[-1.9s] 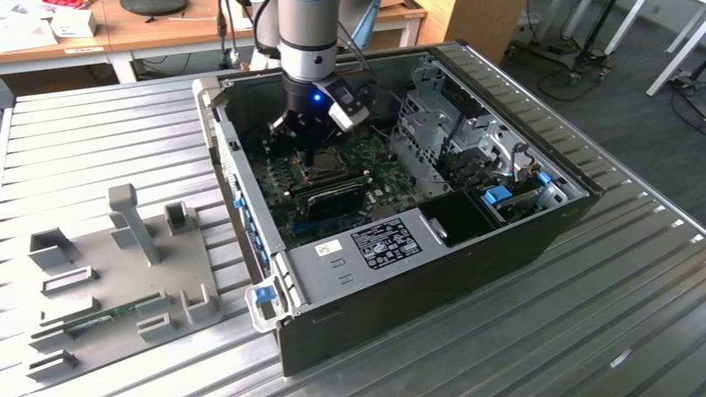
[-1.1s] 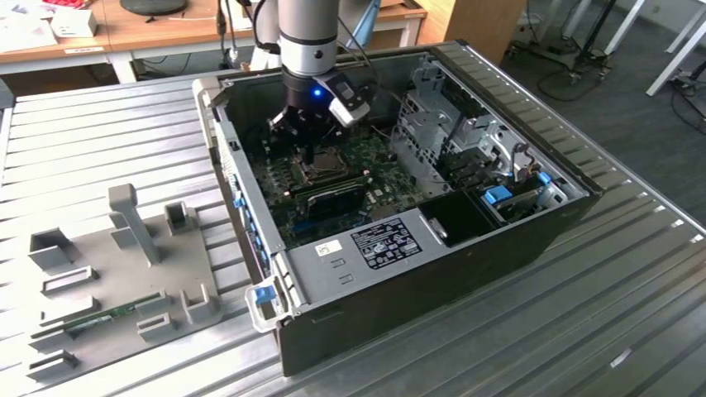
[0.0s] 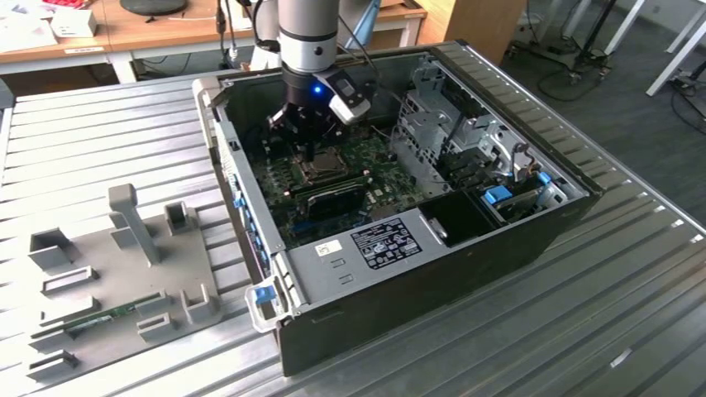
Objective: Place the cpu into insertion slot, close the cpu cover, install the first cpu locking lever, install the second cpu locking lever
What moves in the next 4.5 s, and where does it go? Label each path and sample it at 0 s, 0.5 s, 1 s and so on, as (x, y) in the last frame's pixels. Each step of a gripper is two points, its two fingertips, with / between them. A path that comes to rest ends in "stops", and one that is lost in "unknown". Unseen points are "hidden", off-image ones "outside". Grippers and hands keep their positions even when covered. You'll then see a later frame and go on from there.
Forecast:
gripper: (310, 157)/(310, 157) (312, 157)/(311, 157) (312, 156)/(312, 156) (316, 155)/(316, 155) (320, 154)/(320, 154) stops

